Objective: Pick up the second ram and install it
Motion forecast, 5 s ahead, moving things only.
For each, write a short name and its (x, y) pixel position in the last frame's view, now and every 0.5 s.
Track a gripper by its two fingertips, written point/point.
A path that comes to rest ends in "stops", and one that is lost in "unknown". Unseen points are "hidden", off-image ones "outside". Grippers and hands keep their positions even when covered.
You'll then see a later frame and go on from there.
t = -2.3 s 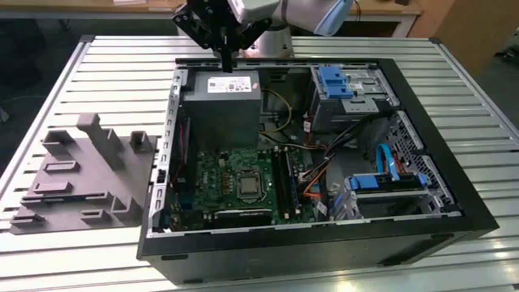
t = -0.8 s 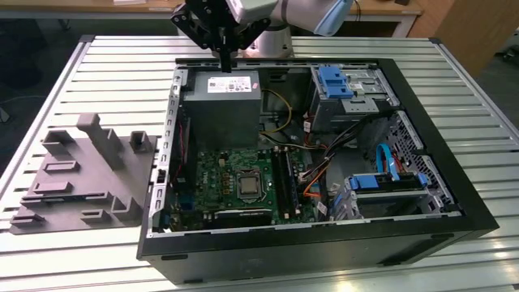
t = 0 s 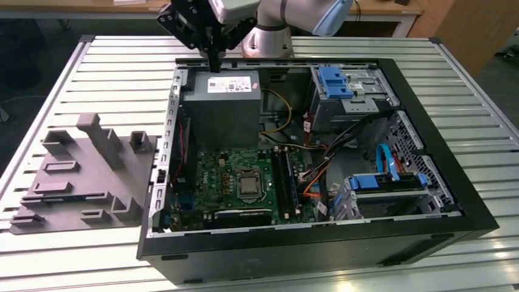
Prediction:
gripper: (217, 75)/(217, 75) (211, 76)/(211, 76) (209, 76)/(208, 76) (204, 76)/(204, 76) (199, 76)/(199, 76) (193, 76)/(193, 76) (187, 77)/(187, 77) (184, 77)/(184, 77) (181, 77)/(180, 77) (175, 77)/(175, 77) (169, 77)/(169, 77)

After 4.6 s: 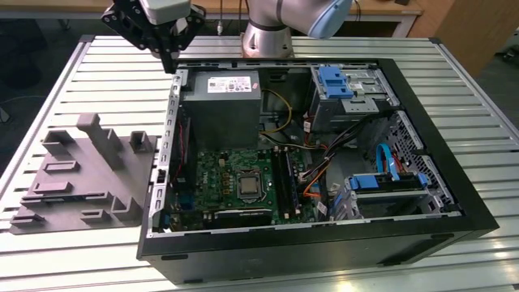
gripper: (174, 77)/(174, 77) (168, 77)/(168, 77) (164, 78)/(164, 78) (159, 78)/(159, 78) (154, 78)/(154, 78) (150, 78)/(150, 78) (146, 78)/(145, 78) (141, 78)/(141, 78) (135, 79)/(135, 79) (129, 79)/(129, 79) (124, 79)/(123, 79)

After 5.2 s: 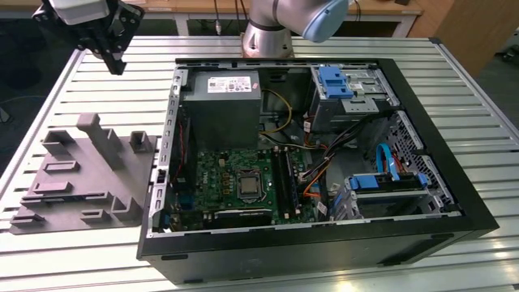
gripper: (121, 79)/(121, 79) (116, 79)/(116, 79) (110, 80)/(110, 80) (104, 80)/(104, 80) (97, 80)/(97, 80) (91, 80)/(91, 80) (86, 81)/(86, 81) (79, 81)/(79, 81) (74, 81)/(74, 81) (68, 82)/(68, 82) (64, 83)/(64, 83)

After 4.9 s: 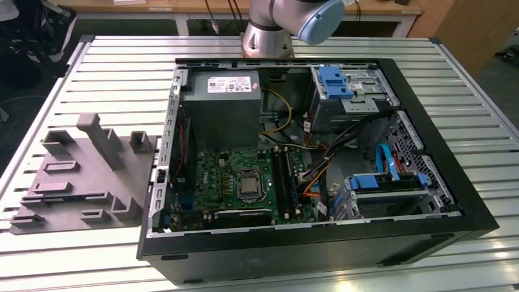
gripper: (65, 83)/(64, 83) (62, 86)/(62, 86) (59, 89)/(59, 89) (57, 93)/(57, 93) (54, 97)/(54, 97) (50, 102)/(50, 102) (47, 108)/(47, 108) (43, 114)/(43, 114) (40, 121)/(40, 121) (37, 128)/(37, 128) (34, 134)/(34, 134)

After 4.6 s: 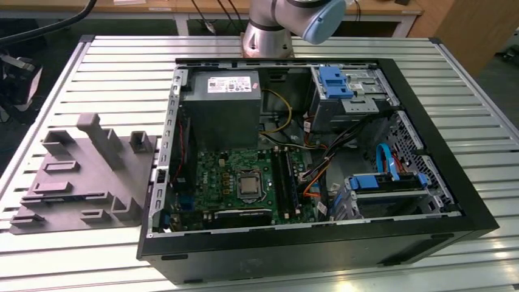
gripper: (36, 129)/(36, 129) (34, 136)/(33, 136) (31, 141)/(31, 141) (29, 145)/(28, 145) stops

